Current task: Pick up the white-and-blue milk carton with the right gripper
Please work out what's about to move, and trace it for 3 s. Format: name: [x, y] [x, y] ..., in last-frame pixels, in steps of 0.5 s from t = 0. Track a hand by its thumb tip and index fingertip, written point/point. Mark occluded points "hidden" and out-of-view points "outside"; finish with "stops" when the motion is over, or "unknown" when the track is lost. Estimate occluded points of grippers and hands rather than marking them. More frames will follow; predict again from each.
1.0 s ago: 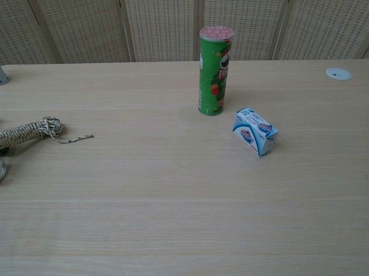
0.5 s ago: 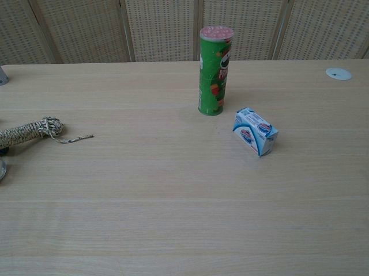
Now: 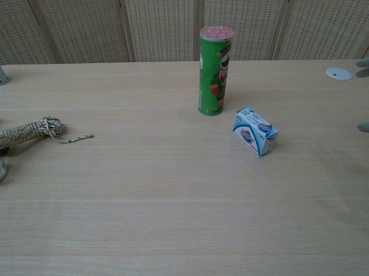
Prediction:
white-and-blue milk carton: [255, 132] [255, 132] [255, 132] [255, 132] [254, 131] [261, 106] [282, 55]
right robot hand: [358, 127]/[356, 64] [288, 131]/[294, 84] [258, 133]/[268, 90] [245, 135]/[258, 97] [246, 138]/[260, 118] [257, 114]/[272, 93] [277, 64]/[296, 36]

